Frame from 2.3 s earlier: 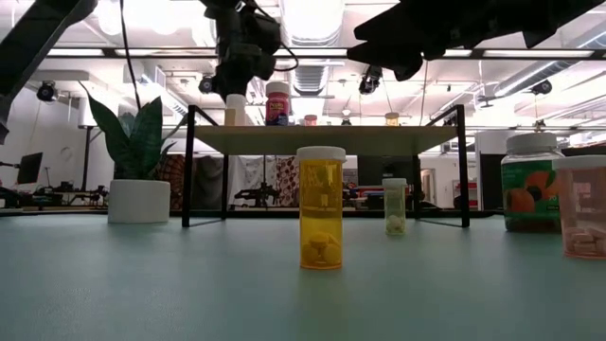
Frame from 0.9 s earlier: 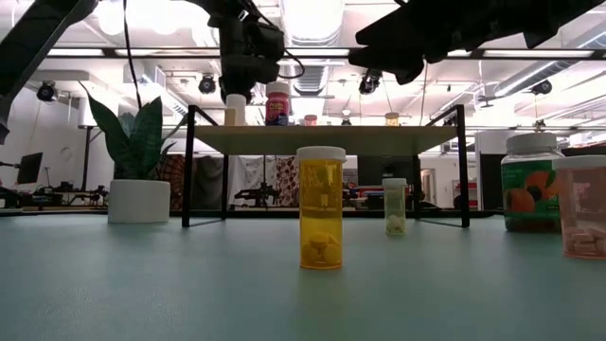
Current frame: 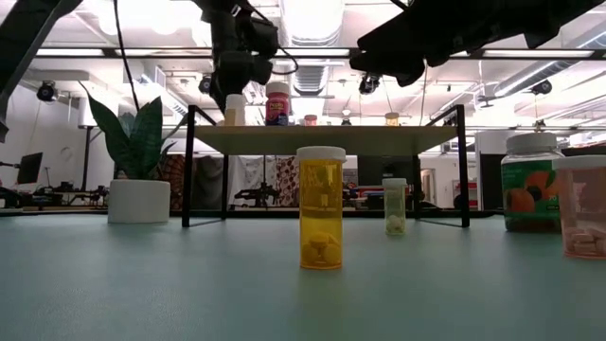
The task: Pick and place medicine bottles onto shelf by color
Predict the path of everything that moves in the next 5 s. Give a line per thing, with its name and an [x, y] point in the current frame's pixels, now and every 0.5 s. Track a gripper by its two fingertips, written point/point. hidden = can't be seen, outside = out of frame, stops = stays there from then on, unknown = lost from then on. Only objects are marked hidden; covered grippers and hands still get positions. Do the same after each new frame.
small white medicine bottle: hidden hidden [250, 110] [281, 9] hidden hidden hidden hidden hidden [331, 24] [331, 26]
robot's left gripper: [227, 123]/[230, 118] [232, 135]/[234, 132] [246, 114]/[248, 112] [283, 6]/[284, 1] outside outside outside outside outside outside [322, 15]/outside
robot's right gripper: [350, 43]/[343, 61] [349, 42]/[343, 60] [349, 42]/[343, 60] outside/[334, 12] outside outside outside outside outside/[314, 2] [317, 38]/[318, 46] [319, 46]/[320, 54]

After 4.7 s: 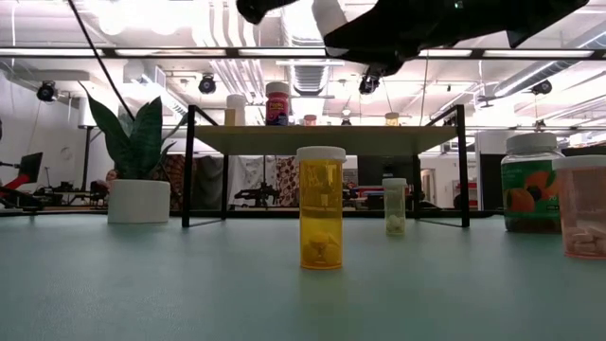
small white medicine bottle: [331, 24] [331, 27] [333, 28] [314, 36] [287, 47] [261, 74] [242, 116] stops
robot's left gripper: outside [321, 17]/[322, 0] [326, 25]/[327, 13] [326, 23]/[326, 14] [291, 23]/[293, 16] [251, 78]/[255, 76] [236, 113]/[241, 111] [236, 117]/[242, 115] [235, 123]/[244, 120] [234, 113]/[244, 109] [239, 56]/[246, 45]
robot's right gripper: [318, 41]/[319, 49] [319, 46]/[320, 54] [319, 46]/[320, 54] [319, 43]/[320, 55] [345, 29]/[345, 54] [354, 36]/[353, 59] [356, 41]/[355, 62] [357, 44]/[356, 65] [358, 45]/[356, 66] [357, 45]/[356, 66] [364, 55]/[362, 78]

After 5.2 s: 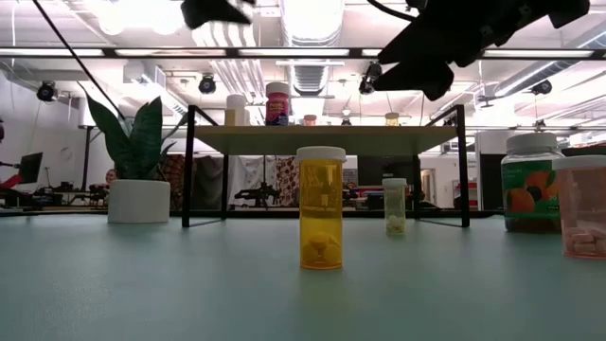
translucent pink pill bottle: [585, 207] [585, 207] [585, 207] [585, 207] [585, 207] [585, 207] [582, 203] [466, 75] [361, 47] [325, 70] [318, 109]
robot's left gripper: [247, 24]/[251, 8] outside [221, 0]/outside outside outside outside outside outside outside stops
robot's right gripper: [369, 58]/[365, 82] [380, 64]/[376, 90] [428, 81]/[414, 103] [527, 27]/[495, 69] [602, 126]/[546, 147] [587, 166]/[542, 174] [575, 168]/[550, 172] [457, 39]/[451, 54] [330, 6]/[333, 17] [323, 62]/[326, 64] [311, 100]/[314, 102]

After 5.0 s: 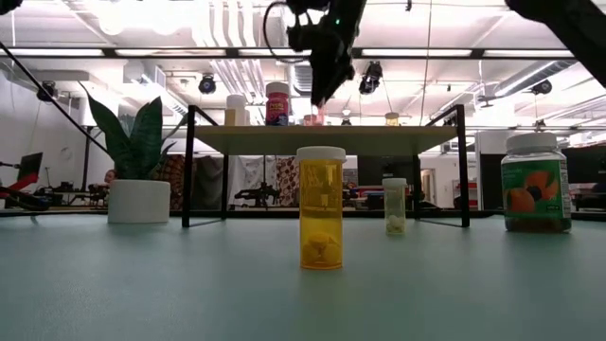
robot's right gripper: [311, 103]/[314, 105] [310, 109]/[313, 111] [306, 108]/[310, 111] [306, 110]/[310, 113] [304, 104]/[309, 108] [317, 62]/[320, 68] outside/[330, 10] [367, 40]/[367, 49] [396, 125]/[410, 137] [373, 155]/[397, 162] [367, 186]/[389, 185]

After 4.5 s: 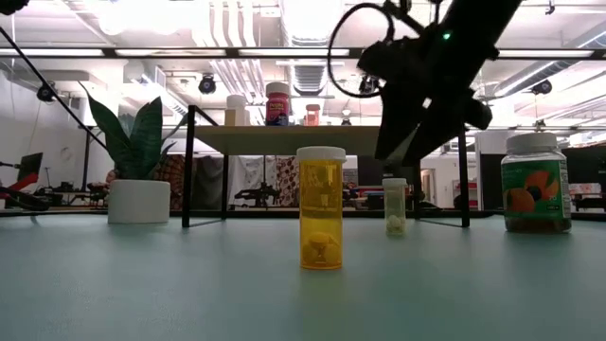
translucent pale yellow pill bottle: [395, 207] [395, 207] [395, 207] [377, 142] [356, 62] [327, 43] [322, 68] [321, 85] [319, 100] [316, 108] [316, 109]
robot's right gripper: [373, 155]/[397, 162] [367, 186]/[389, 185] [374, 187]/[385, 186] [381, 159]/[389, 163] [350, 47]/[355, 60] [313, 22]/[318, 32] [312, 53]/[317, 59] [310, 73]/[315, 78] [308, 90]/[313, 93] [305, 95]/[311, 98] [306, 96]/[314, 99]

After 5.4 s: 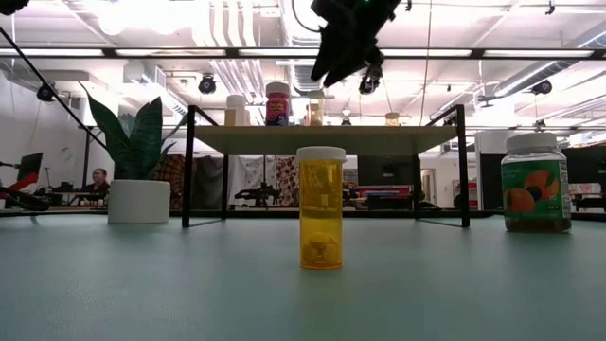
green-labelled vitamin jar: [535, 184] [535, 184] [535, 184] [535, 184] [535, 184] [534, 184] [518, 156] [467, 91] [428, 67] [397, 71] [366, 75]
robot's right gripper: [308, 81]/[319, 87] [362, 53]/[371, 64] [454, 84]/[472, 88] [510, 114]/[536, 112] [509, 146]/[539, 147] [512, 150]/[533, 151] [523, 123]/[532, 133] [463, 20]/[451, 49] [392, 8]/[373, 23] [376, 13]/[362, 26] [371, 48]/[360, 56]

